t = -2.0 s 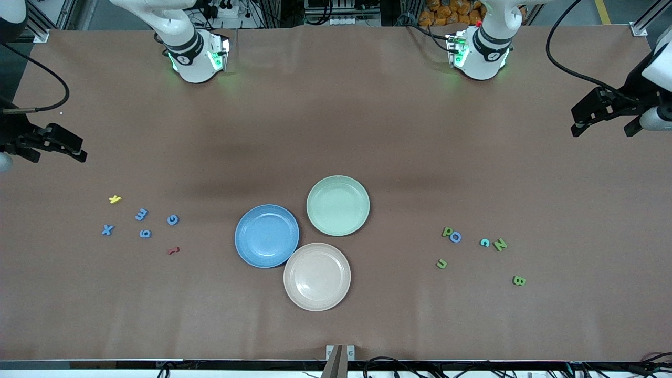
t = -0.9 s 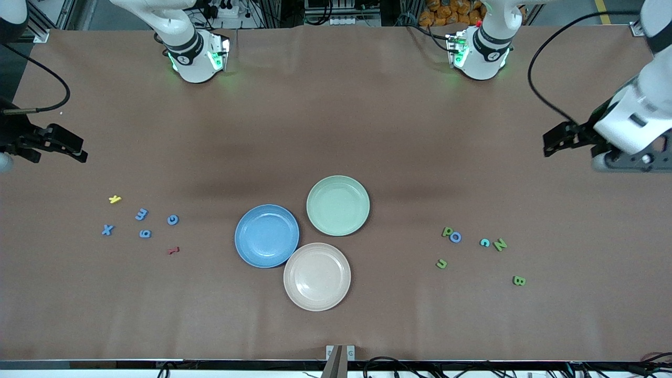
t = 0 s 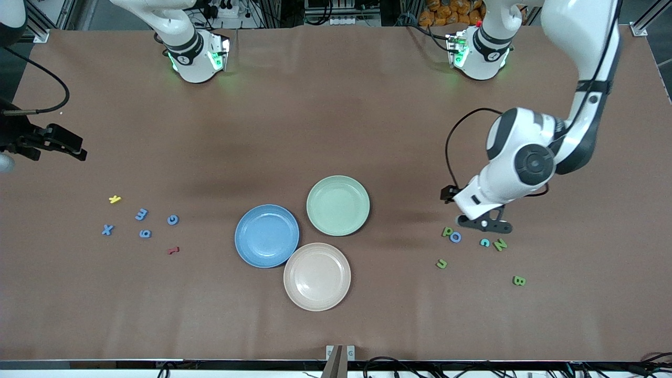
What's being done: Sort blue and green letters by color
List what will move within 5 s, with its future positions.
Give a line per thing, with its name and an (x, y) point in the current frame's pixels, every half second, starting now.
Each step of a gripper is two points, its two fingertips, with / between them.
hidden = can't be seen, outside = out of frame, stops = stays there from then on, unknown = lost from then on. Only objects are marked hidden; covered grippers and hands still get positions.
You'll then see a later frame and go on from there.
robot's left gripper: (449, 201)/(479, 206) (436, 218)/(456, 221) (439, 227)/(457, 231) (437, 228)/(454, 232) (440, 229)/(456, 234) (441, 230)/(456, 235) (441, 231)/(455, 236) (441, 231)/(454, 236) stops
robot's right gripper: (42, 157)/(84, 157) (43, 143)/(90, 143) (66, 162)/(107, 161) (96, 184)/(131, 184) (119, 205)/(149, 205) (154, 210)/(181, 209) (163, 218)/(189, 216) (161, 222)/(188, 219) (163, 221)/(188, 218) (169, 221)/(179, 220) (184, 218)/(194, 218)

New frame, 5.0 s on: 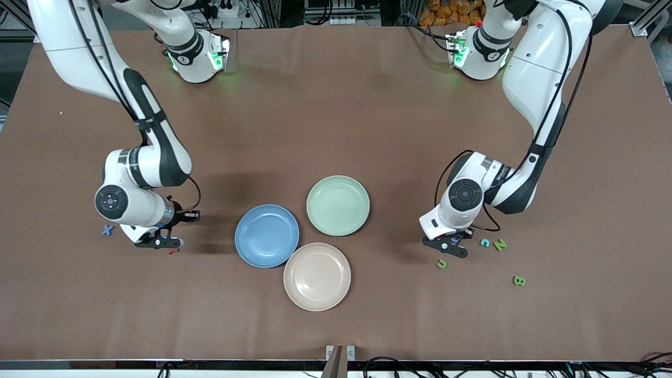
robot's left gripper: (440, 232)/(449, 235) (441, 232)/(449, 235) (442, 234)/(445, 235) (442, 234)/(445, 235) (442, 234)/(445, 235) (442, 234)/(445, 235) (443, 237)/(446, 238) (440, 237)/(442, 238) (422, 232)/(425, 233) (404, 225)/(407, 226) (382, 213)/(385, 214)
robot's right gripper: (187, 218)/(196, 218) (214, 222)/(224, 223) (246, 222)/(255, 225) (228, 225)/(252, 232) (154, 235)/(181, 233) (124, 236)/(152, 236) (119, 237)/(146, 239) (127, 235)/(153, 240) (132, 231)/(158, 236) (137, 233)/(156, 236) (142, 233)/(153, 235)

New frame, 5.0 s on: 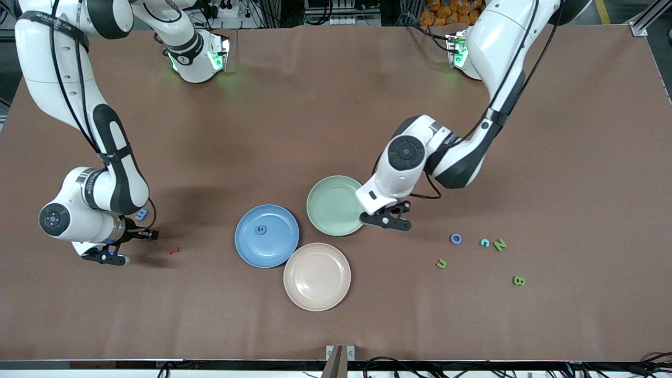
blue letter G: (260, 230) (260, 230) (260, 230) (260, 230) (260, 230) (257, 230) (248, 230) (243, 230) stops
blue plate: (267, 236) (267, 236) (267, 236) (267, 236) (266, 236) (261, 236) (250, 236) (243, 236) stops
robot's left gripper: (379, 212)/(382, 212) (361, 204)/(364, 204) (347, 196)/(349, 196) (339, 197)/(341, 197) (335, 198)/(337, 198) (325, 200)/(328, 201) (320, 199)/(322, 199) (321, 199)/(323, 200) (321, 199)/(323, 200) (321, 200)/(324, 201) (317, 199)/(329, 204)
robot's right gripper: (143, 233)/(154, 235) (160, 230)/(170, 233) (202, 232)/(211, 237) (241, 232)/(250, 238) (260, 231)/(271, 240) (223, 238)/(245, 250) (230, 237)/(254, 245) (224, 239)/(248, 247) stops

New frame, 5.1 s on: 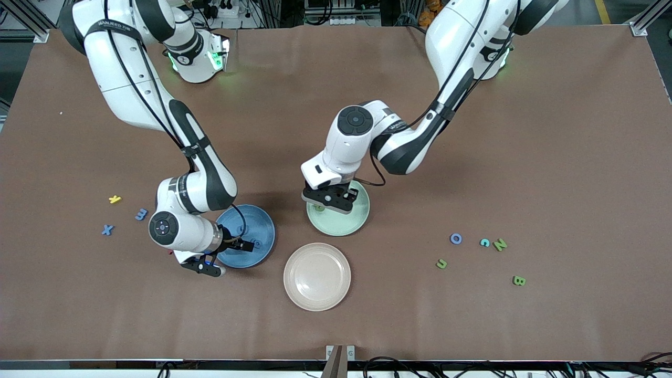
robot's left gripper: (316, 200)/(335, 206) (364, 225)/(396, 230) (391, 238)/(423, 246) (415, 260)/(442, 277) (419, 265)/(445, 283) (426, 266)/(452, 282) (433, 264)/(457, 278) (432, 262)/(455, 274) (432, 261)/(451, 271) (437, 264)/(448, 270) (437, 263)/(444, 267)
robot's right gripper: (226, 239)/(251, 246) (228, 239)/(253, 245) (228, 239)/(253, 245) (228, 241)/(253, 247) (200, 249)/(227, 257) (157, 251)/(187, 256) (132, 246)/(162, 246) (95, 243)/(124, 238) (90, 244)/(119, 239) (82, 233)/(110, 230) (91, 227)/(117, 228)

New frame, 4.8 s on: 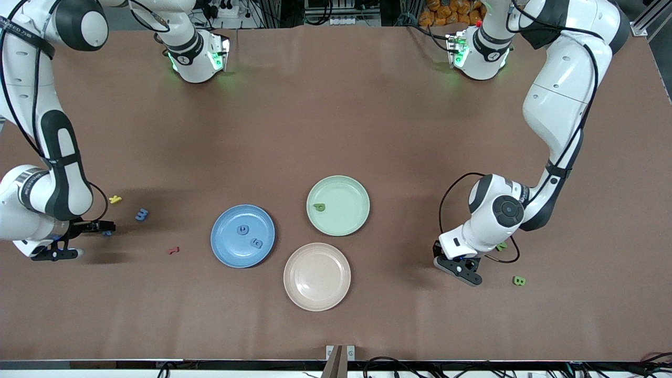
blue letter X: (107, 230) (107, 230) (107, 230) (107, 231) (111, 235) (134, 243) hidden (228, 230) stops
robot's left gripper: (439, 265)/(446, 269) (428, 258)/(436, 262) (387, 235)/(395, 237) (341, 206)/(350, 207) (330, 205)/(353, 205) (385, 224)/(416, 228) (449, 225)/(479, 234) (480, 229)/(506, 246) (489, 235)/(511, 255) stops
robot's right gripper: (86, 229)/(113, 228) (91, 227)/(118, 228) (97, 227)/(116, 228) (103, 228)/(112, 228) (108, 233)/(117, 233) (139, 241)/(149, 241) (192, 228)/(201, 230) (219, 221)/(228, 224) (220, 221)/(229, 224) (192, 222)/(217, 232) (152, 229)/(180, 234)

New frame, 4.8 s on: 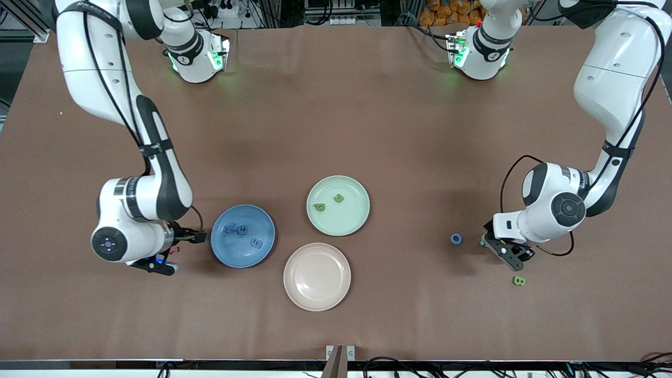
robot's left gripper: (488, 236)/(507, 255) (492, 237)/(509, 253) (493, 240)/(504, 250) (497, 244)/(505, 252) (457, 245)/(466, 251) (378, 214)/(388, 219) (341, 196)/(352, 199) (345, 207)/(373, 214) (413, 238)/(442, 253) (471, 249)/(499, 267) (493, 251)/(521, 264)
robot's right gripper: (174, 226)/(202, 233) (134, 227)/(161, 234) (122, 215)/(146, 224) (122, 204)/(144, 216) (127, 207)/(148, 218) (130, 207)/(151, 218) (137, 210)/(149, 216) (140, 214)/(146, 217) (149, 226)/(156, 228) (165, 231)/(173, 232) (216, 226)/(224, 228)

